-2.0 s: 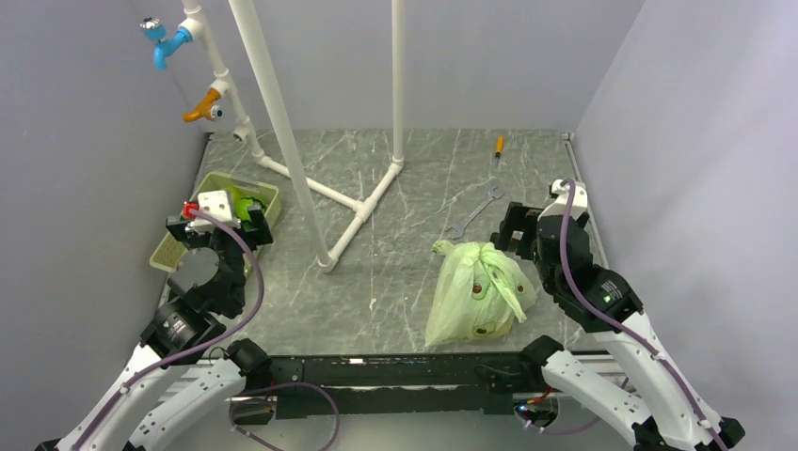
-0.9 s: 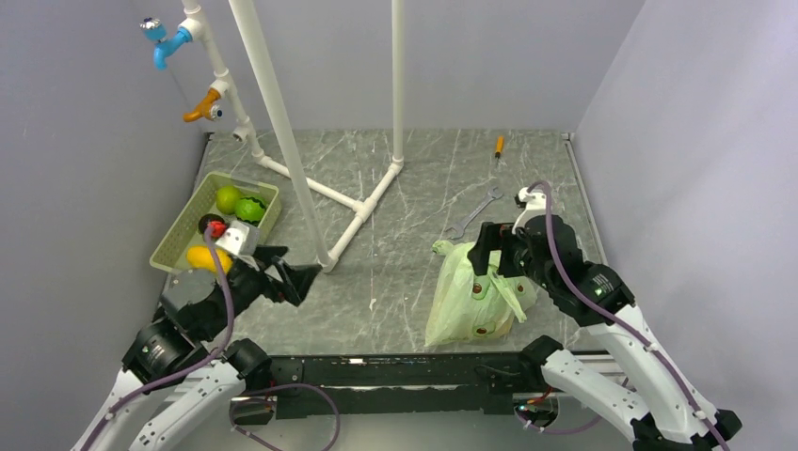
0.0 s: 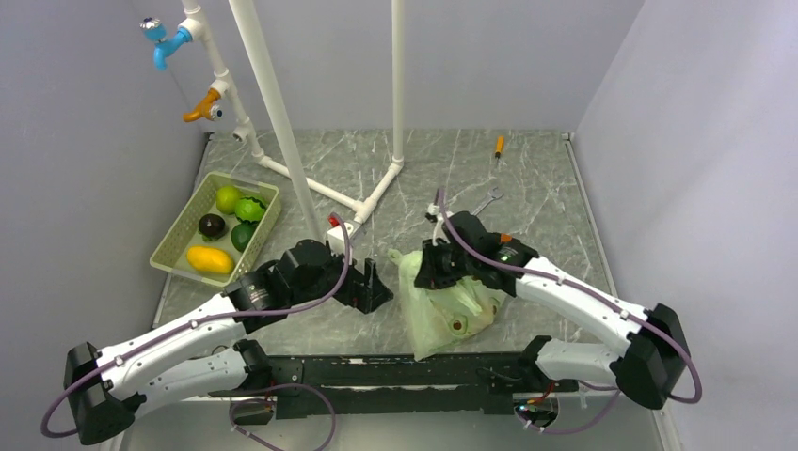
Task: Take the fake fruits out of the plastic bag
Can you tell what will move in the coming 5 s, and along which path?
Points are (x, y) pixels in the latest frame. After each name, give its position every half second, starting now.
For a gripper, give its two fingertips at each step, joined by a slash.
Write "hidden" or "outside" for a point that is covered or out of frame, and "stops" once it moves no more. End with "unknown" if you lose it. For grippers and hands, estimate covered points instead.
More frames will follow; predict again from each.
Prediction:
light green plastic bag: (446, 300) (411, 304) (408, 305) (408, 305) (407, 303) (407, 303) (407, 303) (406, 303) (405, 303) (404, 302) (410, 288)
robot's left gripper: (365, 278)/(392, 294) (363, 274)/(390, 285) (357, 270)/(382, 277) (368, 275)/(369, 275) (369, 275)/(369, 275) (366, 277)/(366, 277) (361, 280)/(361, 280) (361, 280)/(361, 280) (362, 281)/(362, 281) (360, 280)/(360, 280) (353, 278)/(353, 278)
robot's right gripper: (415, 284)/(417, 283) (385, 279)/(391, 276) (397, 263)/(412, 256) (389, 267)/(409, 256) (398, 259)/(411, 253) (406, 252)/(406, 252) (448, 233)/(449, 233) (384, 274)/(411, 251) (389, 265)/(405, 251) (409, 243)/(410, 242) (446, 235)/(447, 235)

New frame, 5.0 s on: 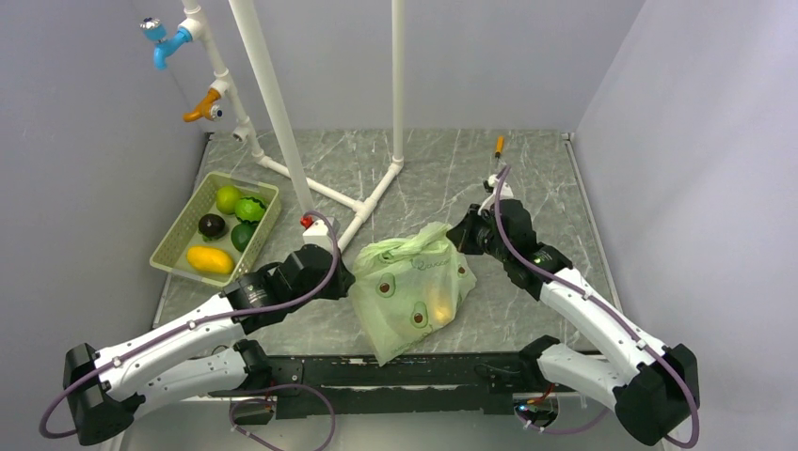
robot's left gripper: (354, 278)/(354, 278) (354, 278)/(354, 278) (351, 281)/(351, 281) (355, 279)/(355, 279) (357, 276)/(357, 276) (361, 285)/(361, 285) (361, 285)/(361, 285) (348, 290)/(364, 292) (357, 245)/(387, 259) (382, 252)/(402, 271) (381, 254)/(382, 254)
robot's right gripper: (447, 234)/(448, 234) (398, 251)/(424, 236) (400, 244)/(440, 235) (403, 257)/(440, 247) (379, 262)/(410, 257) (388, 260)/(395, 260) (409, 254)/(409, 254) (417, 264)/(418, 264) stops

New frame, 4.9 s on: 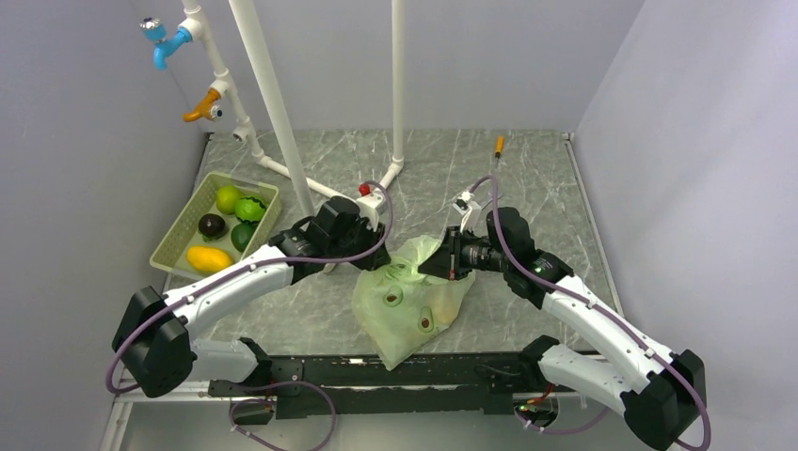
light green plastic bag: (410, 297) (409, 280) (410, 281) (411, 283) (411, 283) (412, 283) (414, 282) (416, 251) (418, 239) (425, 253) (423, 254)
yellow fake starfruit: hidden hidden hidden hidden hidden hidden hidden hidden (434, 249) (431, 264) (431, 265)
robot's left gripper: (384, 257)/(389, 259) (356, 239)/(356, 239) (364, 240)/(364, 240) (366, 240)/(366, 240) (367, 242)/(367, 242) (367, 243)/(367, 243) (370, 241)/(370, 241) (398, 161)/(398, 161) (378, 228)/(380, 228) (382, 238)/(408, 260) (409, 207)/(449, 228)
robot's right gripper: (419, 268)/(420, 268) (449, 264)/(450, 264) (433, 276)/(454, 267) (396, 273)/(421, 245) (391, 279)/(414, 243) (394, 279)/(415, 245) (434, 223)/(435, 222) (482, 165)/(482, 165) (449, 244)/(449, 243) (442, 263)/(443, 263) (444, 265)/(444, 264)

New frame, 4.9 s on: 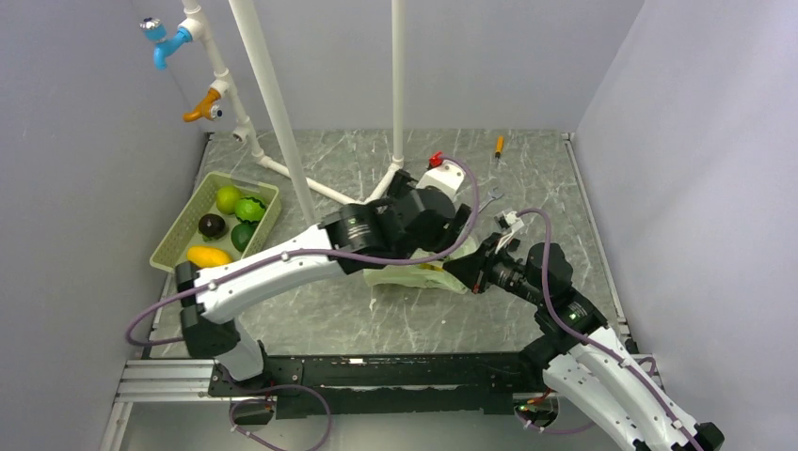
light green plastic bag: (423, 254) (423, 254) (423, 254) (423, 257) (423, 260) (424, 264) (424, 268) (423, 274) stops
yellow fake starfruit: (431, 265) (431, 265) (431, 265) (436, 269) (436, 273) (435, 278) (434, 282) hidden hidden hidden hidden
robot's left gripper: (408, 207)/(447, 229) (419, 220)/(458, 242) (426, 213)/(466, 235) (413, 229)/(432, 240) (375, 275)/(375, 275) (388, 296)/(388, 296) (389, 297)/(389, 297) (378, 300)/(378, 300) (376, 299)/(376, 299) (371, 296)/(371, 296) (366, 298)/(366, 298)
robot's right gripper: (443, 265)/(444, 264) (444, 265)/(444, 265) (444, 266)/(444, 265) (453, 265)/(453, 265) (485, 269)/(490, 272) (461, 243)/(494, 237) (425, 237)/(434, 234) (443, 302)/(453, 303) (412, 294)/(431, 283) (406, 291)/(435, 262) (413, 275)/(442, 252)

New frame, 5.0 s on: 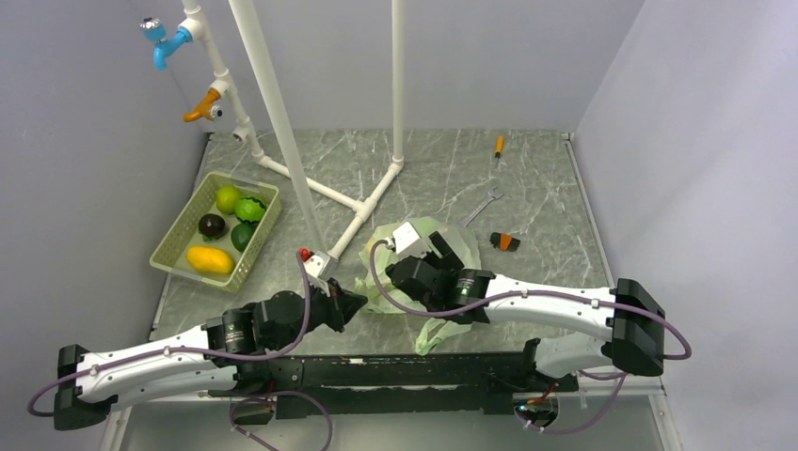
light green plastic bag: (420, 274) (414, 259) (409, 261) (411, 265) (416, 265) (415, 266) (408, 269) (406, 274) (402, 276) stops
yellow fake starfruit: hidden (416, 254) (413, 264) (413, 270) (413, 268) (411, 270) hidden hidden (407, 284) stops
robot's left gripper: (366, 298)/(366, 298) (362, 303)/(362, 303) (349, 311)/(363, 317) (338, 279)/(367, 298) (340, 284)/(375, 299) (341, 290)/(348, 292) (328, 283)/(328, 283) (316, 288)/(316, 288) (327, 289)/(327, 289) (337, 273)/(337, 273) (343, 272)/(343, 272)
robot's right gripper: (413, 272)/(441, 251) (423, 229)/(423, 229) (403, 237)/(433, 221) (377, 305)/(405, 275) (384, 330)/(409, 296) (451, 287)/(452, 287) (470, 287)/(471, 287) (502, 272)/(504, 272) (454, 288)/(489, 265) (391, 266)/(423, 232) (406, 294)/(435, 268)

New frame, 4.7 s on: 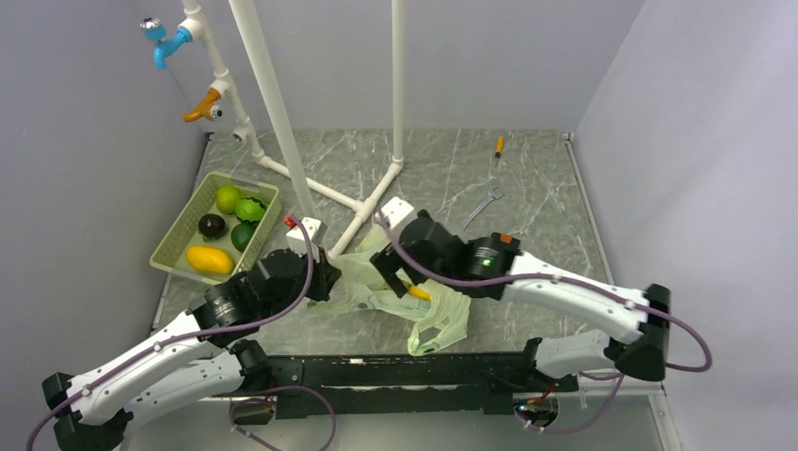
yellow fake starfruit: (407, 280) (406, 276) (407, 272) (409, 268) (410, 268) (414, 267) (414, 267) (416, 267) hidden hidden hidden
robot's left gripper: (340, 271)/(340, 271) (341, 275)/(341, 275) (335, 287)/(335, 288) (331, 255)/(354, 278) (394, 299)/(409, 315) (398, 287)/(415, 298) (396, 273)/(412, 281) (394, 268)/(412, 278) (395, 259)/(424, 276) (398, 260)/(416, 272) (399, 269)/(417, 281)
robot's right gripper: (387, 276)/(418, 246) (422, 279)/(451, 260) (440, 239)/(440, 239) (431, 249)/(431, 249) (428, 251)/(429, 251) (433, 254)/(434, 253) (436, 259)/(436, 258) (436, 261)/(437, 260) (438, 266)/(438, 266) stops

